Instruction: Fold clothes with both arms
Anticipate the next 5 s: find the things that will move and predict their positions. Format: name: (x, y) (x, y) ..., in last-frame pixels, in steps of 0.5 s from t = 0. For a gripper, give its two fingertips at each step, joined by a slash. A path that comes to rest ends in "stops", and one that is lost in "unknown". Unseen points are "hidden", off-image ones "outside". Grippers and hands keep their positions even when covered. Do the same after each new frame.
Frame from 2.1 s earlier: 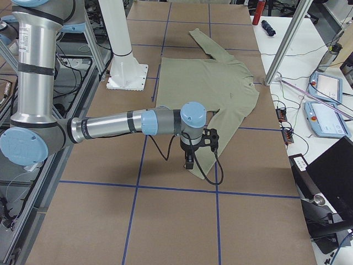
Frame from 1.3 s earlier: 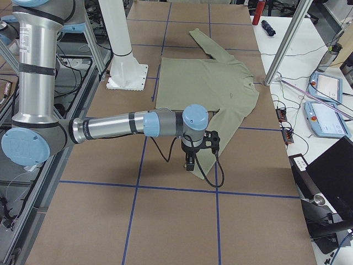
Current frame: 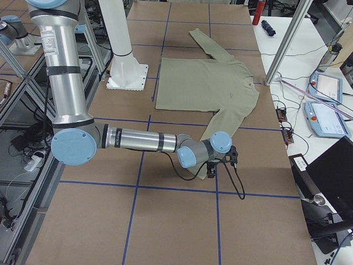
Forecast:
olive green long-sleeve shirt: (211, 92) (211, 92) (211, 92) (211, 92) (211, 92) (210, 90) (210, 87) (208, 84) (206, 82) stops
robot's left gripper: outside outside outside outside outside outside outside outside outside outside (202, 2)/(200, 3)
robot's right gripper: (207, 157)/(208, 174) (206, 163)/(205, 178) (204, 168)/(202, 181) (202, 173)/(201, 182) (203, 172)/(203, 172) (209, 139)/(209, 140) (214, 87)/(214, 87) (217, 49)/(216, 49) (211, 46)/(211, 46) (214, 44)/(213, 48) (216, 41)/(212, 52)

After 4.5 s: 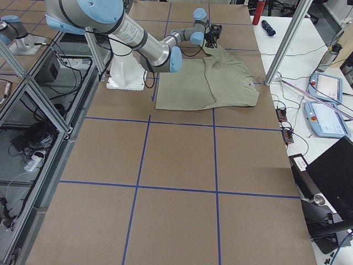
robot's left gripper: outside (202, 1)/(200, 2) (204, 16)/(203, 18) (201, 24)/(200, 27) (199, 28)/(198, 29) (198, 29)/(197, 31) (198, 31)/(197, 31) (200, 30)/(200, 30) (209, 33)/(210, 33) (225, 59)/(225, 59) (218, 86)/(219, 86)
robot's right gripper: (214, 44)/(213, 48) (216, 40)/(212, 51) (214, 53)/(210, 65) (212, 59)/(208, 71) (212, 59)/(207, 71) (212, 59)/(207, 71) (211, 58)/(207, 71) (210, 59)/(206, 72) (216, 74)/(211, 88) (217, 94)/(214, 109) (217, 97)/(213, 113)

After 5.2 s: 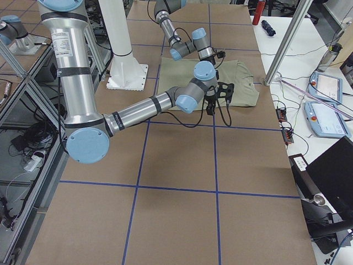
robot's left gripper: (216, 87)/(217, 88) (211, 79)/(215, 78) (210, 68)/(212, 68) (206, 59)/(208, 59) (206, 57)/(207, 57) (206, 57)/(207, 57) (207, 56)/(208, 56) (206, 57)/(207, 57) (206, 57)/(207, 57) (205, 55)/(206, 55) (188, 58)/(190, 58)
robot's right gripper: (217, 98)/(214, 113) (216, 95)/(212, 110) (199, 88)/(194, 101) (179, 86)/(173, 97) (168, 91)/(162, 100) (162, 99)/(157, 106) (160, 102)/(155, 109) (159, 103)/(155, 109) (159, 105)/(155, 111) (157, 107)/(157, 108) (157, 102)/(156, 103)

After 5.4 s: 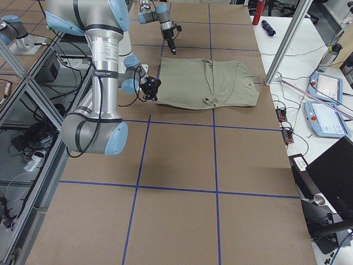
olive green long-sleeve shirt: (205, 84) (205, 84) (205, 84) (205, 83) (203, 82) (204, 81) (206, 81) (209, 81) (211, 81) (213, 81) (216, 82)
robot's left gripper: (173, 54)/(175, 56) (164, 56)/(166, 59) (162, 58)/(164, 62) (161, 60)/(162, 62) (160, 57)/(161, 58) (151, 50)/(151, 50) (157, 44)/(157, 44) (186, 48)/(186, 48) (209, 48)/(209, 48) (221, 51)/(221, 51) (224, 54)/(224, 54)
robot's right gripper: (157, 100)/(156, 100) (157, 99)/(157, 99) (157, 98)/(157, 98) (157, 98)/(157, 98) (157, 97)/(157, 97) (149, 91)/(149, 91) (159, 83)/(159, 83) (190, 82)/(190, 82) (220, 91)/(219, 92) (236, 98)/(236, 98) (237, 99)/(237, 99)

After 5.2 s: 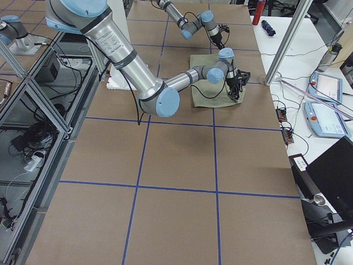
olive green long-sleeve shirt: (216, 82) (216, 82) (216, 82) (216, 82) (215, 82) (205, 85) (194, 88) (187, 90) (181, 91) (176, 93) (176, 92)
robot's left gripper: (224, 55)/(224, 55) (223, 54)/(225, 56) (223, 54)/(224, 55) (223, 54)/(224, 55) (223, 53)/(224, 55) (223, 53)/(224, 54) (213, 54)/(214, 55) (196, 56)/(198, 57) (182, 62)/(184, 64) (180, 64)/(182, 66) (186, 63)/(186, 63)
robot's right gripper: (238, 99)/(237, 99) (238, 91)/(235, 96) (214, 94)/(210, 101) (204, 98)/(198, 105) (201, 101)/(196, 106) (197, 101)/(196, 101) (166, 92)/(166, 92) (138, 87)/(138, 87) (142, 85)/(138, 87) (152, 78)/(142, 86) (153, 79)/(143, 87)

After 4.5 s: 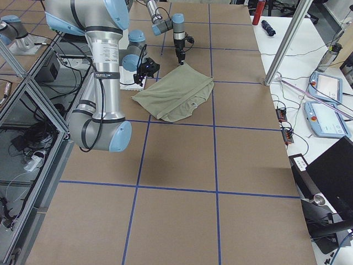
olive green long-sleeve shirt: (176, 93) (176, 92) (187, 86) (198, 81) (201, 80) (204, 80) stops
robot's left gripper: (180, 64)/(182, 66) (185, 63)/(185, 63) (204, 55)/(204, 55) (227, 57)/(227, 57) (237, 58)/(237, 58) (228, 54)/(230, 55) (222, 51)/(224, 52) stops
robot's right gripper: (152, 78)/(142, 86) (153, 79)/(143, 87) (156, 77)/(146, 85) (165, 75)/(155, 83) (169, 74)/(159, 82) (176, 73)/(168, 82) (176, 75)/(173, 84) (175, 80)/(175, 81) (174, 79)/(176, 81) (173, 81)/(175, 84) (173, 83)/(173, 83)

